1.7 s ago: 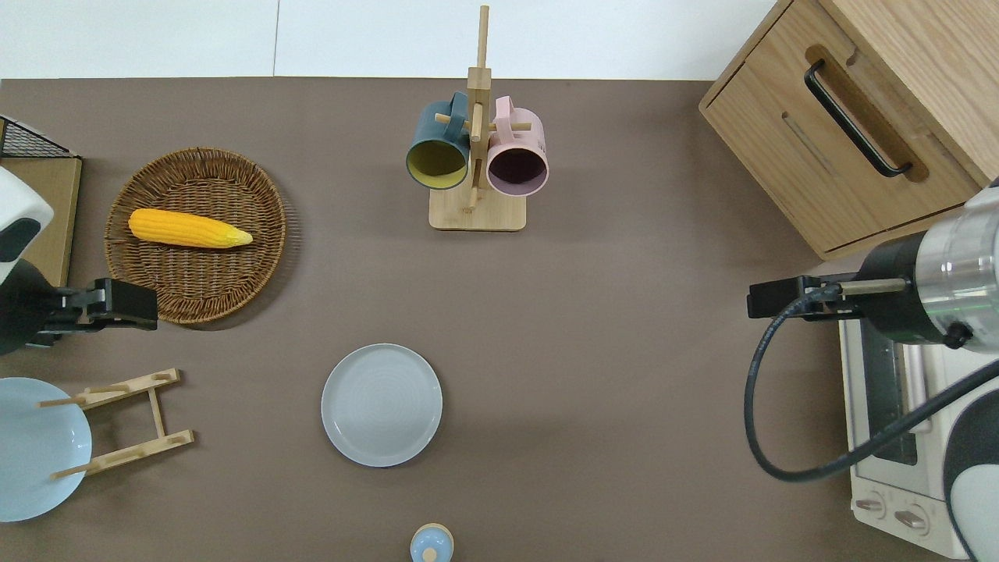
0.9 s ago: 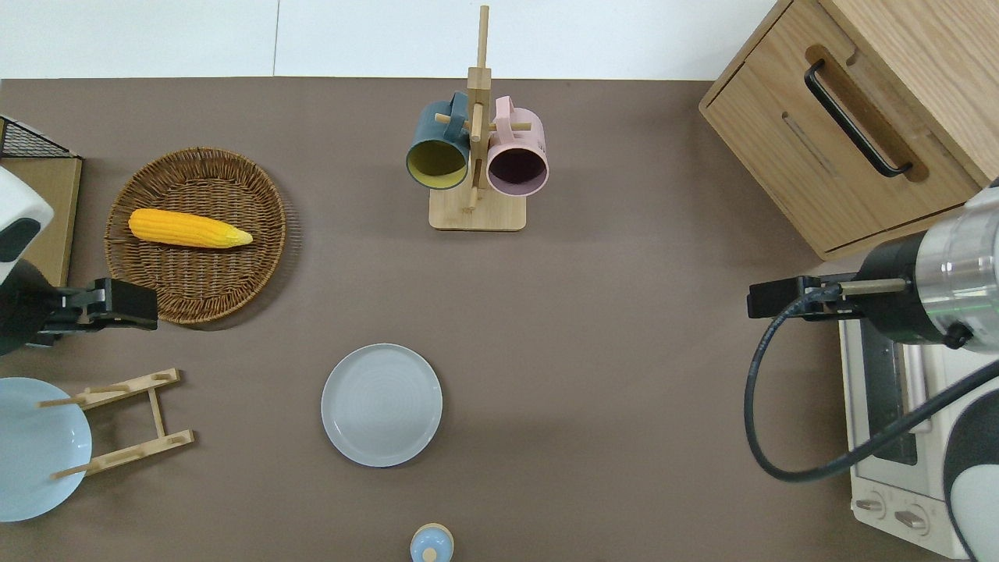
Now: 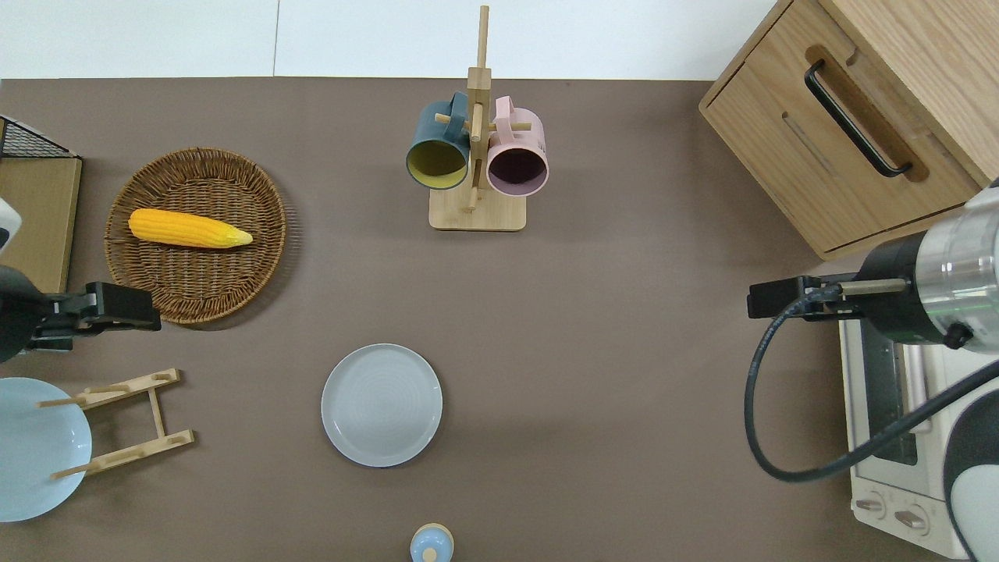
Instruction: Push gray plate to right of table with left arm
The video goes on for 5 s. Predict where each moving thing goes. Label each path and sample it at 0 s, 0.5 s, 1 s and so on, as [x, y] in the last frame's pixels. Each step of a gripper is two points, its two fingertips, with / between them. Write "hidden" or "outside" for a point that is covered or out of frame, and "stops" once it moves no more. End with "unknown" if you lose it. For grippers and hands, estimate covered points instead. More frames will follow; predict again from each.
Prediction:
robot's left gripper: [156, 322]/[72, 342] [166, 329]/[91, 350] [228, 330]/[163, 350] [260, 345]/[203, 362] [288, 364]/[236, 379] [328, 383]/[280, 396] [347, 399]/[306, 410] [346, 406]/[308, 416] [337, 410]/[317, 415] [328, 414]/[325, 415] [328, 414]/[326, 414]

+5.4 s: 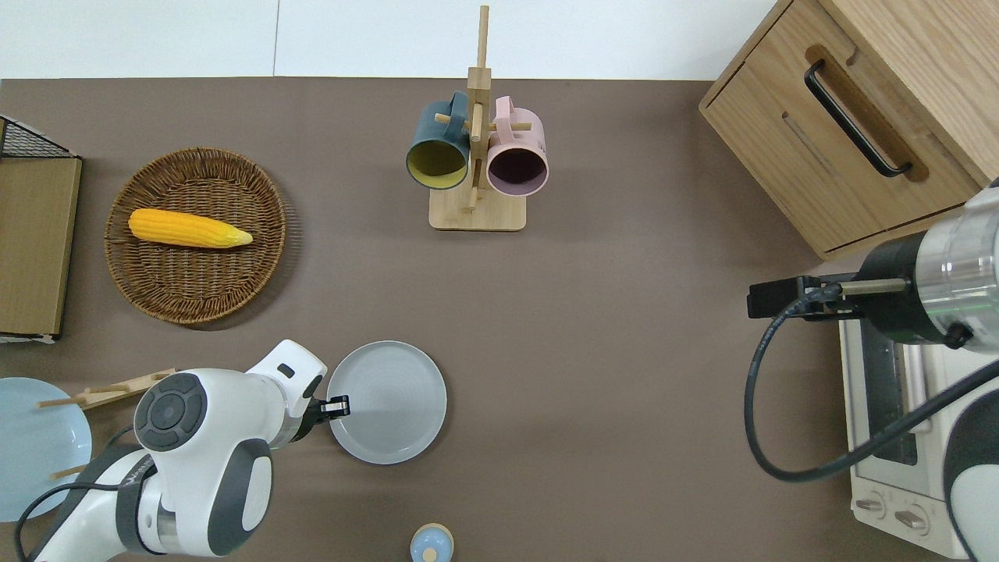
gray plate: [387, 401] [432, 405] [478, 409] [512, 406] [545, 403] [569, 404] [585, 397] stops
robot's left gripper: [332, 415]/[330, 415] [366, 424]/[364, 424] [423, 424]/[421, 424] [461, 424]/[460, 424] [491, 422]/[489, 422] [516, 424]/[514, 424] [532, 417]/[531, 418] [546, 408]/[513, 418] [522, 392]/[466, 404] [420, 345]/[359, 355] [346, 320]/[282, 330]

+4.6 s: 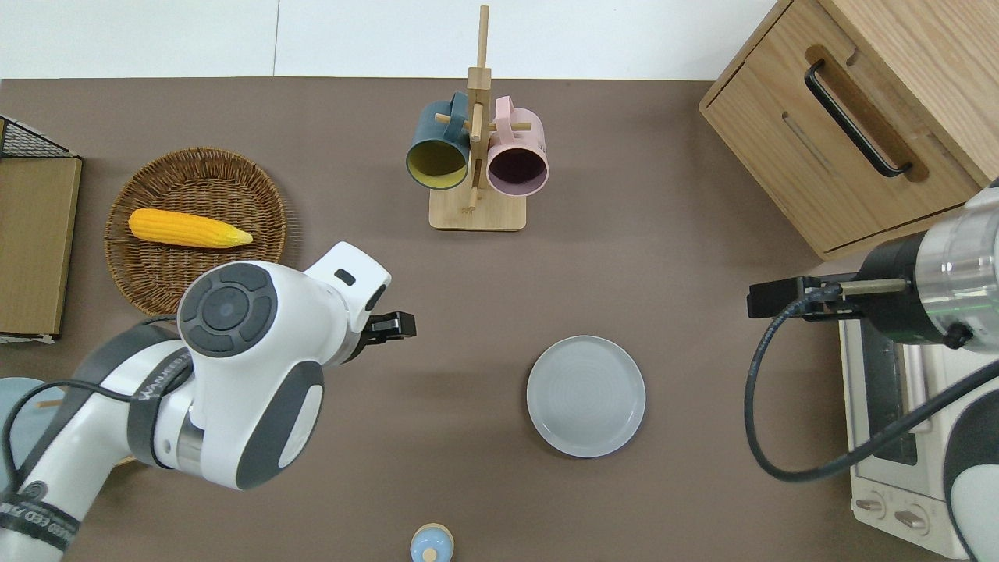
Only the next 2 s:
robot's left gripper: [400, 335]/[338, 346] [332, 315]/[266, 326] [275, 306]/[204, 315] [220, 308]/[143, 317] [180, 318]/[96, 328]

